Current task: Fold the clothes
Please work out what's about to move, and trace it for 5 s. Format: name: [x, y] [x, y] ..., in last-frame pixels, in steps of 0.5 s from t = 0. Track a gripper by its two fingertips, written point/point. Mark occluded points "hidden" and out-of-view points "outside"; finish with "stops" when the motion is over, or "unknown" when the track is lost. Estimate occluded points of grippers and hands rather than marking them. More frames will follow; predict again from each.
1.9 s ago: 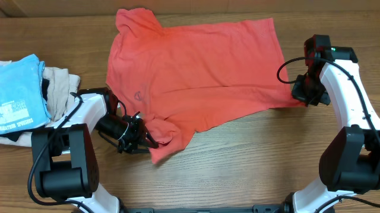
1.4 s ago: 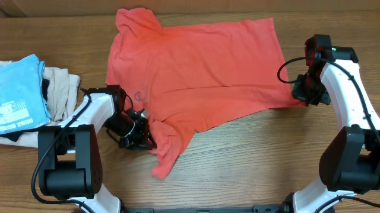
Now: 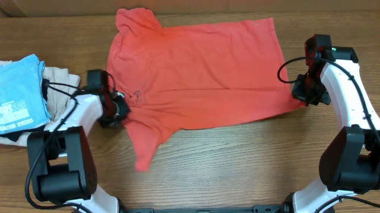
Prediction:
red t-shirt: [192, 78] [192, 78] [192, 78] [192, 78] [194, 80] [200, 87] [207, 94] [197, 65] [186, 37] [187, 53] [199, 72]
robot's left gripper: [123, 117]/[124, 116] [116, 138]/[125, 131] [126, 134]/[136, 128] [129, 137]/[138, 131] [134, 133]/[134, 133] [80, 85]/[80, 85] [45, 73]/[45, 73] [65, 14]/[65, 14] outside [110, 65]/[110, 65] [105, 118]/[105, 118]
robot's right gripper: [308, 102]/[308, 102] [307, 103]/[308, 103] [307, 104]/[308, 104] [307, 104]/[308, 104] [306, 102]/[306, 102] [322, 76]/[322, 76] outside [329, 29]/[329, 29] outside [320, 59]/[320, 59] [321, 117]/[321, 117]

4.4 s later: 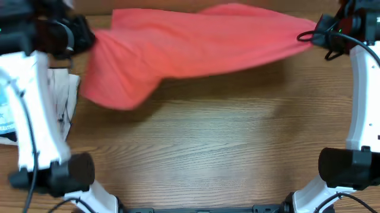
red t-shirt: [184, 49] [201, 71] [193, 75] [190, 138] [193, 95] [224, 12] [205, 64] [203, 77] [195, 83] [195, 90] [196, 96]
robot's left gripper: [99, 47]/[99, 47] [111, 114]/[111, 114] [88, 90]/[88, 90] [26, 120]/[26, 120] outside outside [126, 97]/[126, 97] [95, 116]/[95, 116] [94, 130]/[94, 130] [102, 147]/[103, 147] [100, 154]/[100, 154]
robot's right gripper: [324, 44]/[325, 45] [316, 112]/[317, 112] [321, 98]/[321, 98] outside [324, 11]/[324, 11] outside [298, 95]/[298, 95] [317, 116]/[317, 116] [310, 115]/[311, 115] [312, 135]/[312, 135] [325, 136]/[325, 136]

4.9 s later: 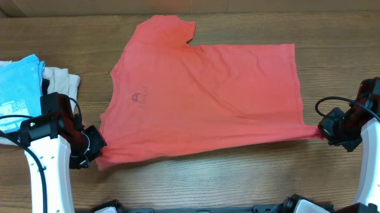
red t-shirt: [196, 97] [196, 93] [196, 90] [196, 87] stops
robot's left gripper: [100, 154]/[100, 154] [101, 154]/[101, 154] [100, 129]/[100, 129] [104, 108]/[104, 108] [108, 97]/[108, 97] [112, 90]/[112, 89] [114, 87]/[114, 87] [110, 85]/[113, 84] [109, 95]/[112, 92] [109, 102]/[112, 100] [116, 99]/[116, 99]
robot's right gripper: [325, 135]/[325, 135] [321, 141]/[321, 141] [322, 131]/[322, 131] [306, 111]/[307, 111] [309, 96]/[309, 97] [303, 99]/[304, 99] [297, 95]/[299, 97] [295, 95]/[301, 99] [294, 99]/[300, 103] stops

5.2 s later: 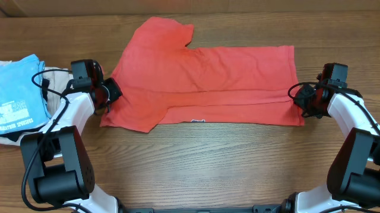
robot's left gripper: [116, 92]/[116, 92] [112, 83]/[112, 83] [114, 82]/[114, 82] [121, 75]/[122, 75] [118, 81]/[126, 73] [114, 88]/[114, 88] [121, 76]/[123, 75] [124, 81]/[129, 79] [116, 85]/[127, 80] [119, 109]/[129, 104] [120, 110]/[130, 105]
robot's right gripper: [296, 100]/[302, 104] [297, 99]/[303, 104] [295, 101]/[301, 106] [295, 101]/[301, 106] [295, 102]/[301, 106] [295, 102]/[301, 106] [295, 102]/[301, 107] [295, 103]/[301, 107] [292, 108]/[301, 114] [295, 94]/[303, 100] [295, 94]/[302, 99]

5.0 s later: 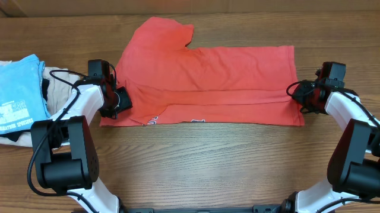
red t-shirt: [196, 83] [196, 83] [196, 83] [196, 82] [197, 83] [198, 99] [200, 106] [201, 113] stops
robot's left gripper: [120, 110]/[130, 105] [120, 109]/[130, 104] [120, 107]/[130, 102] [120, 108]/[130, 103] [122, 113]/[127, 110] [122, 129]/[123, 128] [123, 136]/[124, 135] [120, 146]/[124, 144] [107, 124]/[123, 115] [110, 72]/[130, 68] [121, 78]/[138, 74]
robot's right gripper: [295, 94]/[302, 99] [300, 90]/[300, 90] [302, 79]/[303, 80] [296, 107]/[303, 113] [296, 121]/[296, 121] [305, 139]/[305, 139] [307, 148]/[307, 148] [311, 146]/[311, 147] [307, 114]/[322, 130] [297, 103]/[313, 118] [297, 104]/[312, 118]

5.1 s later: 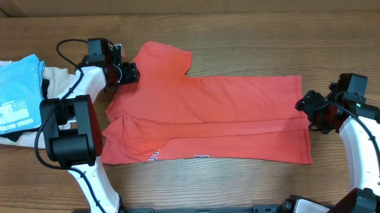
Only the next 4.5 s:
red t-shirt: [201, 115] [201, 115] [201, 115] [201, 115] [201, 115] [201, 115] [203, 114] [201, 124] [201, 130] [201, 133]
robot's left gripper: [122, 77]/[139, 73] [125, 75]/[137, 73] [130, 77]/[133, 76] [130, 78]/[133, 76] [132, 79]/[136, 77] [134, 78]/[134, 78] [127, 72]/[127, 72] [116, 101]/[116, 101] [123, 117]/[123, 117] [113, 128]/[114, 127]
robot's right gripper: [297, 104]/[312, 118] [297, 104]/[312, 118] [302, 89]/[315, 100] [295, 79]/[306, 86] [292, 76]/[300, 79] [298, 80]/[298, 80] [307, 89]/[307, 89] [315, 113]/[315, 113] [310, 126]/[310, 126] [317, 135]/[317, 136]

